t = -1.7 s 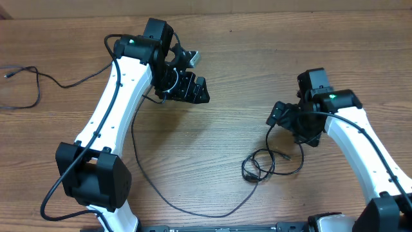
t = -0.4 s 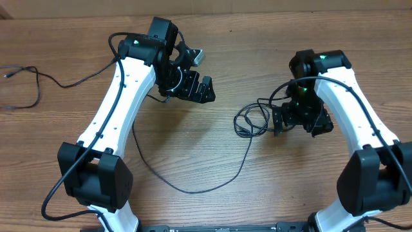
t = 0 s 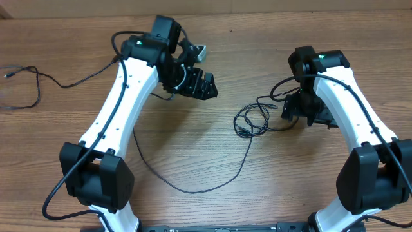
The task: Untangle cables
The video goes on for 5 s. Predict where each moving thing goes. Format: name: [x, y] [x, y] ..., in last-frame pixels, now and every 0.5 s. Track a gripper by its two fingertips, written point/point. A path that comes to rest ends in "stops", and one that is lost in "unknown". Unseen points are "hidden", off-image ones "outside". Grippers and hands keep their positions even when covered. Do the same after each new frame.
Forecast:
black cable with silver plug: [268, 116] [268, 116] [268, 116] [268, 116] [265, 113] [230, 98] [214, 97] [216, 102] stops
black cable with black plugs: [196, 142] [196, 142] [196, 142] [196, 142] [196, 141] [188, 134] [187, 127] [189, 126] stops
robot's left gripper: [198, 90]/[218, 93] [221, 88]/[240, 98] [227, 95]/[243, 110] [240, 103]/[252, 116] [248, 106]/[250, 109] [217, 97]/[217, 97] [198, 76]/[198, 76] [200, 79]/[200, 79] [200, 80]/[200, 80] [202, 82]/[202, 82] [204, 84]/[204, 84]
robot's right gripper: [294, 120]/[328, 126] [319, 95]/[353, 115] [324, 97]/[358, 118] [321, 101]/[356, 121] [310, 100]/[343, 120] [295, 90]/[324, 110] [244, 104]/[260, 113] [236, 107]/[251, 113] [230, 103]/[242, 106] [229, 97]/[237, 100] [234, 96]/[235, 97]

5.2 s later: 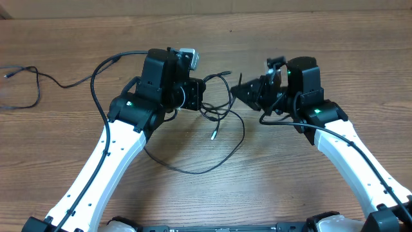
black cable with silver plug: [216, 103] [225, 87] [251, 100] [240, 116] [240, 116] [238, 115] [234, 113] [218, 107] [138, 81] [71, 81] [63, 106]
black cable with black plugs: [190, 128] [188, 129] [187, 128] [188, 128] [188, 128] [187, 126] [193, 125] [219, 126] [242, 122] [243, 128] [245, 128]
robot's left gripper: [203, 87]/[203, 87] [191, 91]/[191, 91] [188, 91]/[188, 91] [190, 85]/[190, 85] [199, 88]/[199, 88] [197, 87]/[197, 87] [193, 91]/[193, 91] [171, 82]/[171, 82] [53, 30]/[53, 30] outside outside
robot's right gripper: [232, 89]/[232, 89] [274, 59]/[274, 59] [334, 80]/[334, 82] [315, 86]/[326, 104] [249, 109]/[268, 100] [231, 117]/[234, 115] [235, 100]/[235, 100] [268, 96]/[268, 96] [350, 83]/[350, 83] [340, 101]/[340, 101] [318, 105]/[327, 112]

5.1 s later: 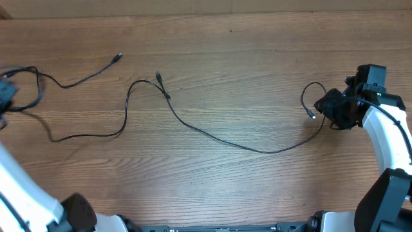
black cable with silver plug: [64, 113] [134, 100] [167, 94] [176, 91] [173, 92] [173, 91] [173, 90] [173, 90] [176, 91] [181, 94] [192, 101]
robot's left gripper: [9, 101]/[9, 100] [114, 93]/[114, 93] [179, 73]/[179, 73] [172, 68]/[186, 64] [150, 62]/[180, 62] [153, 35]/[183, 43] [150, 31]/[168, 55] [165, 52]/[165, 53] [159, 41]/[159, 42] [174, 69]/[174, 69] [195, 82]/[195, 82]
robot's right gripper: [316, 106]/[327, 114] [313, 107]/[328, 119] [312, 106]/[329, 119] [312, 105]/[329, 118] [312, 102]/[330, 115] [310, 104]/[329, 119] [310, 104]/[329, 119] [310, 104]/[330, 119] stops

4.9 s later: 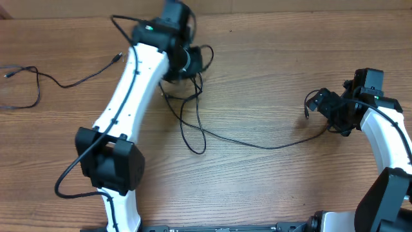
black cable with silver plug: [192, 100] [193, 103] [195, 107] [196, 110] [170, 97] [136, 81] [80, 124] [44, 165] [38, 171] [38, 174] [38, 176]
robot's left gripper: [195, 76]/[196, 76] [193, 84]/[193, 84] [195, 84]/[201, 82] [198, 87]/[207, 83] [200, 91]/[200, 91] [150, 48]/[150, 48] [41, 102]/[41, 102] [11, 171]/[11, 171] outside [5, 189]/[13, 159] [1, 140]/[7, 105]

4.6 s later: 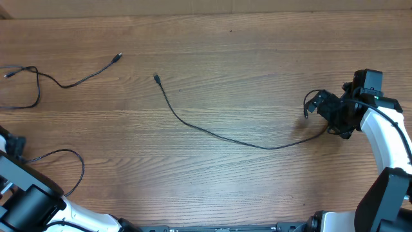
black cable with black plugs: [245, 126] [245, 126] [245, 126] [245, 126] [245, 126] [245, 126] [245, 127] [231, 125] [191, 114] [136, 102] [86, 96]
robot's left gripper: [3, 185]/[12, 155] [11, 126]/[16, 90] [99, 82]/[123, 58] [167, 100]/[195, 86] [212, 122]/[241, 111] [232, 141]/[259, 129] [237, 154]/[257, 136] [239, 147]/[239, 147] [157, 89]/[157, 89] [100, 58]/[100, 58] [39, 45]/[39, 45]
robot's right gripper: [307, 107]/[330, 125] [307, 106]/[330, 125] [307, 107]/[330, 125] [307, 101]/[330, 119] [298, 102]/[317, 121] [333, 115]/[343, 144] stops

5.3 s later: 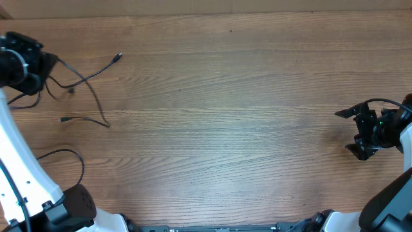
black cable with black plugs: [76, 93] [87, 119] [97, 144] [106, 164] [106, 164] [106, 164] [106, 164] [106, 164] [106, 164] [108, 163] [112, 155]
robot's left gripper: [58, 57]/[58, 57] [106, 77]/[106, 77] [119, 93]/[119, 93] [95, 104]/[104, 94] [85, 210]/[101, 174] [74, 180]/[86, 145] [51, 220]/[60, 186] [73, 206]/[91, 181] [80, 208]/[92, 190] [81, 205]/[87, 194] [85, 194]/[85, 194]
robot's right gripper: [336, 116]/[346, 144] [335, 117]/[346, 146] [331, 120]/[342, 148] [294, 114]/[313, 136] [278, 114]/[299, 132] [278, 113]/[300, 131] [281, 112]/[304, 130] [281, 111]/[304, 128] [283, 112]/[305, 129] [284, 113]/[307, 129] [285, 111]/[309, 128]

